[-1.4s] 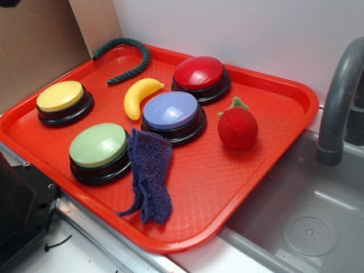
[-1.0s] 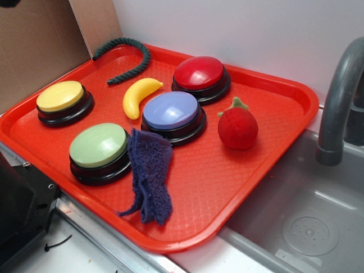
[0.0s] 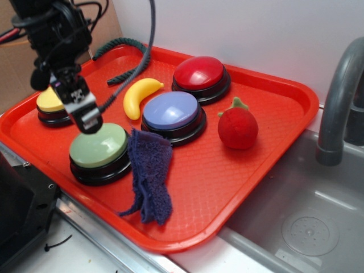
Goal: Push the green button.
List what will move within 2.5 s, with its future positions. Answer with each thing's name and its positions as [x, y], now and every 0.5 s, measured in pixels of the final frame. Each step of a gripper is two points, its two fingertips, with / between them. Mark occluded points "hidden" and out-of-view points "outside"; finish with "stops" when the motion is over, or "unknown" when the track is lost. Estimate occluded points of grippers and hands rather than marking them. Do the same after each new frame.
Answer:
robot's right gripper: [78, 100]/[98, 121] [98, 125]/[116, 149] [102, 122]/[119, 147] [95, 95]/[114, 118] [87, 82]/[107, 104] [84, 77]/[104, 97]

